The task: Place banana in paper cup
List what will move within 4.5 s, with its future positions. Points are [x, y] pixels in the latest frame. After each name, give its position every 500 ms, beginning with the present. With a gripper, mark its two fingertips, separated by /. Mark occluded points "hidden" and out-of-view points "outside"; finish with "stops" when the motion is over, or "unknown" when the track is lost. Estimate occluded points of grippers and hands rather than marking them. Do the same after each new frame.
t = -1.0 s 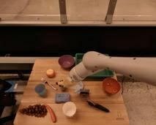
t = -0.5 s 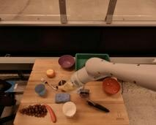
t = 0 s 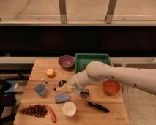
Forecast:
yellow banana: [63, 90] [63, 90] [61, 93] [60, 97] [59, 100] [59, 104] [60, 107] [61, 108] stops
robot's right gripper: [64, 87]/[65, 87] [64, 87]/[64, 86] [62, 90]/[63, 89] [62, 94]/[62, 93] [61, 97]/[61, 96] [59, 101]/[60, 100] [61, 104]/[62, 103] [59, 108]/[65, 101] [58, 109]/[68, 98] [60, 106]/[69, 95]

